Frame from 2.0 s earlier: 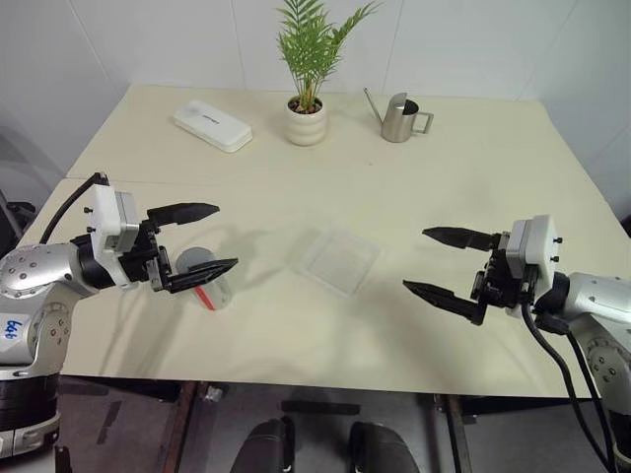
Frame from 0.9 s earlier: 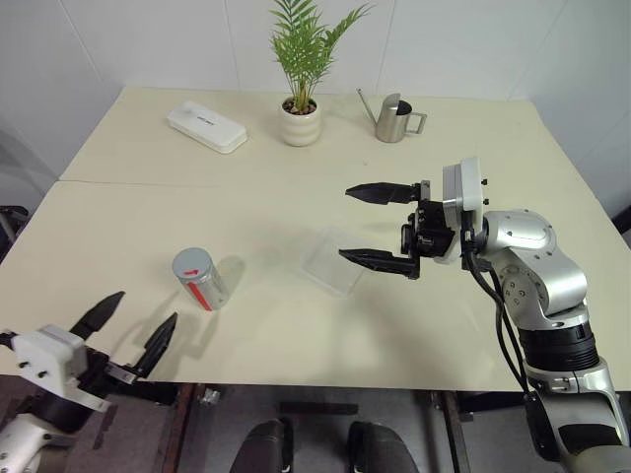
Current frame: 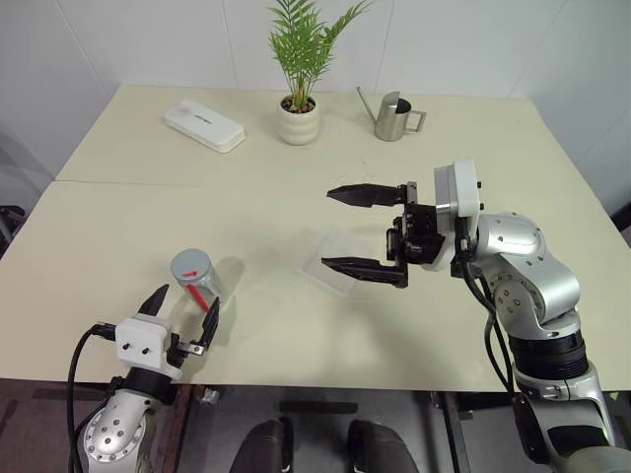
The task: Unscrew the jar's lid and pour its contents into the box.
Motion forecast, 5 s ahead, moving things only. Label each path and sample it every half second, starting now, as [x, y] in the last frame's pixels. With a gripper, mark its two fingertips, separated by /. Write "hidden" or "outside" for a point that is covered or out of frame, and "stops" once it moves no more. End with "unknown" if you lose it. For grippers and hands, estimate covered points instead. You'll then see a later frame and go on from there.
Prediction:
silver jar with red stripe: [200, 283] [200, 283] [200, 283] [206, 279] [242, 266] [278, 253] [291, 247] [300, 254] [309, 258] [300, 248] [312, 245]
grey lid with red arrow: [190, 267] [190, 267] [190, 267] [199, 262] [237, 243] [274, 224] [288, 217] [297, 225] [306, 229] [298, 221] [310, 217]
left gripper: [169, 285]/[218, 298] [170, 266]/[221, 277] [173, 266]/[227, 270] [186, 265]/[226, 265] [234, 250]/[261, 261] [282, 235]/[296, 258] [305, 227]/[313, 254] [317, 235]/[323, 266] [327, 240]/[332, 271] [317, 230]/[321, 259] [327, 226]/[333, 255]
right gripper: [326, 194]/[321, 260] [320, 200]/[315, 266] [319, 202]/[314, 266] [321, 212]/[315, 273] [304, 202]/[292, 257] [287, 192]/[269, 241] [279, 194]/[261, 231] [277, 205]/[275, 245] [276, 205]/[288, 257] [296, 173]/[296, 236] [284, 176]/[270, 230]

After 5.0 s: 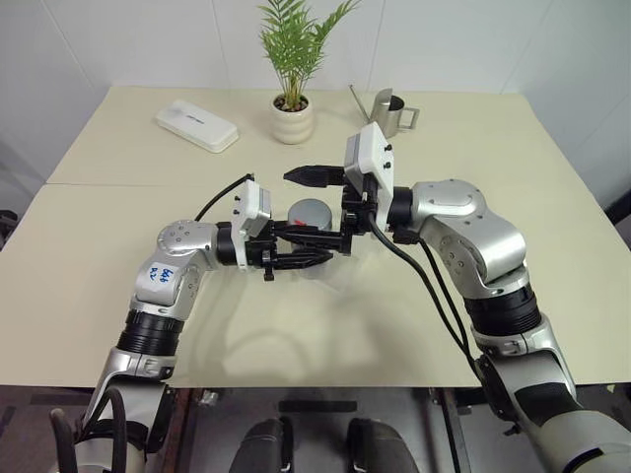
right gripper: [284, 176]/[270, 230] [310, 176]/[306, 231] [367, 151]/[355, 196] [290, 177]/[278, 230] [307, 173]/[295, 223] [306, 175]/[294, 224] [292, 175]/[280, 224] [297, 176]/[283, 224] [318, 176]/[307, 224] [322, 182]/[314, 232] [302, 184]/[291, 231]

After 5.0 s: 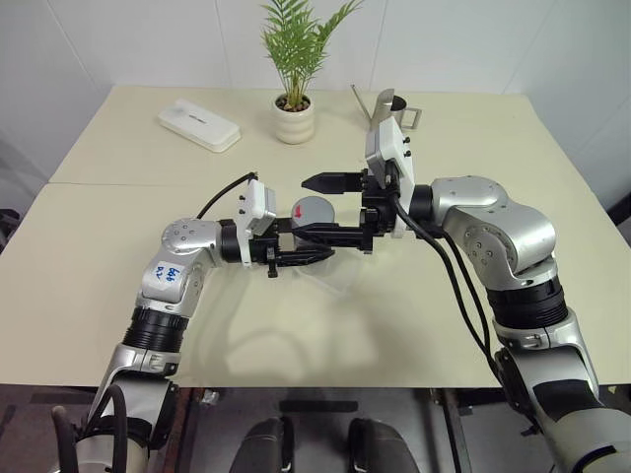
silver jar with red stripe: [314, 241] [312, 238] [309, 231] [305, 219] [302, 206] [317, 196] [342, 189] [326, 176] [302, 167] [246, 183] [191, 198]
grey lid with red arrow: [313, 214] [315, 188] [360, 183] [405, 225] [450, 267] [461, 275] [466, 276] [466, 276] [465, 275] stops
left gripper: [330, 224]/[335, 252] [329, 220]/[334, 248] [324, 215]/[330, 244] [321, 204]/[327, 232] [318, 194]/[324, 221] [333, 187]/[339, 202] [357, 186]/[366, 181] [334, 177]/[345, 162] [301, 170]/[315, 144] [244, 190]/[255, 168] [180, 201]/[204, 194]
right gripper: [302, 184]/[291, 231] [300, 167]/[292, 199] [343, 155]/[331, 184] [385, 183]/[368, 216] [426, 210]/[405, 249] [416, 230]/[396, 268] [415, 241]/[394, 276] [413, 244]/[392, 277] [411, 244]/[390, 277] [405, 233]/[385, 268] [398, 221]/[379, 259]

